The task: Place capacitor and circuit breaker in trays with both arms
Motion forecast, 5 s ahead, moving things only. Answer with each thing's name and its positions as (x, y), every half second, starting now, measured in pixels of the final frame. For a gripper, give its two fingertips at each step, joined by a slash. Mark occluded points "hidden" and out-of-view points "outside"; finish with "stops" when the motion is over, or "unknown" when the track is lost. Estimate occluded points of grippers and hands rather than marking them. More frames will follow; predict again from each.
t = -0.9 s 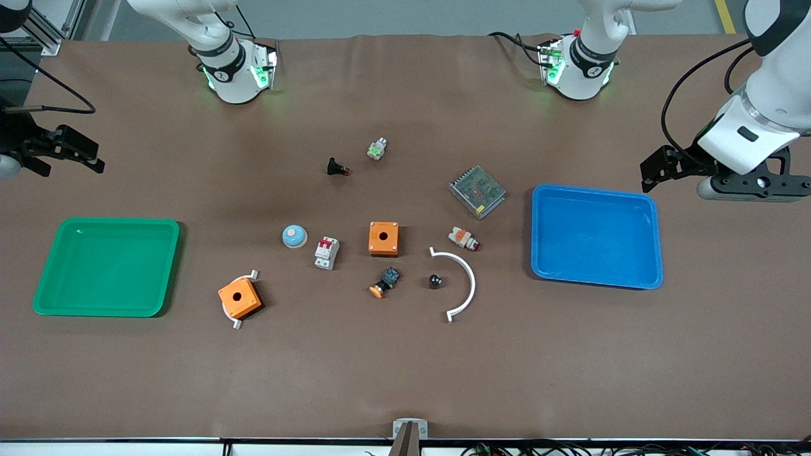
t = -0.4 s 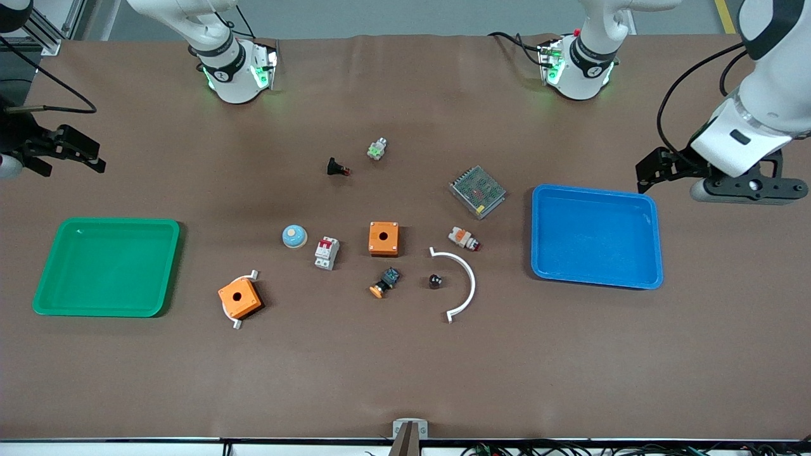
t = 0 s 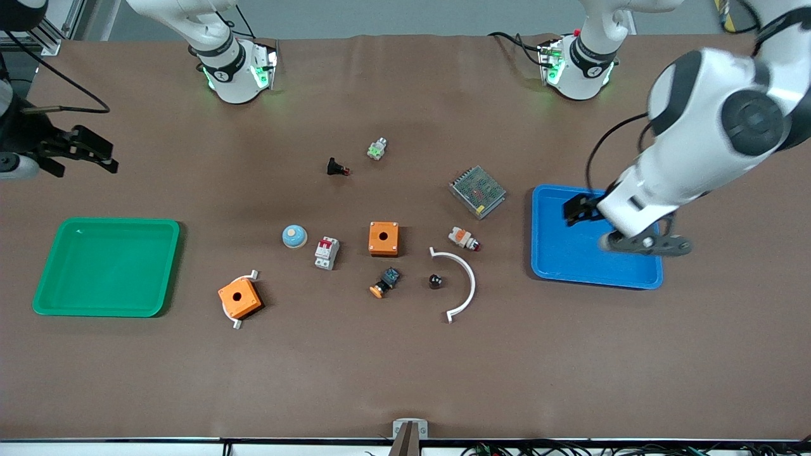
white and red circuit breaker: (327, 253) (327, 253) (327, 253) (327, 253) (327, 253) (327, 253) (298, 254) (233, 255) (168, 256) (125, 256) (132, 261)
robot's left gripper: (570, 222)/(615, 226) (456, 268)/(495, 267) (420, 285)/(455, 282) (415, 286)/(448, 283) (419, 287)/(442, 286) (422, 286)/(434, 285) (430, 289)/(442, 288) (484, 289)/(497, 287) (551, 264)/(564, 263) (579, 248)/(592, 248) (571, 244)/(583, 245)
robot's right gripper: (66, 173)/(115, 169) (148, 197)/(193, 199) (233, 221)/(274, 228) (285, 236)/(319, 243) (299, 247)/(329, 255) (309, 251)/(334, 257) (316, 254)/(330, 258) (258, 252)/(274, 255) (161, 255)/(178, 256) (111, 261)/(127, 258) (122, 267)/(137, 263)

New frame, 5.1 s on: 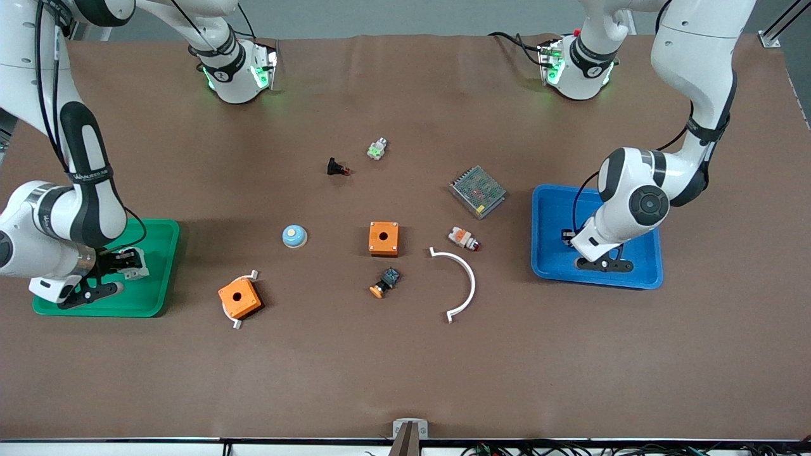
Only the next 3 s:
robot's left gripper: (570, 244)/(582, 245) (568, 257)/(602, 259) (592, 260)/(633, 259) (641, 247)/(687, 243) (663, 211)/(717, 208) (669, 202)/(723, 199) (679, 202)/(734, 199)
robot's right gripper: (124, 269)/(138, 264) (125, 273)/(146, 266) (105, 277)/(139, 265) (89, 260)/(129, 253) (76, 219)/(120, 217) (69, 179)/(115, 179) (67, 170)/(114, 171)

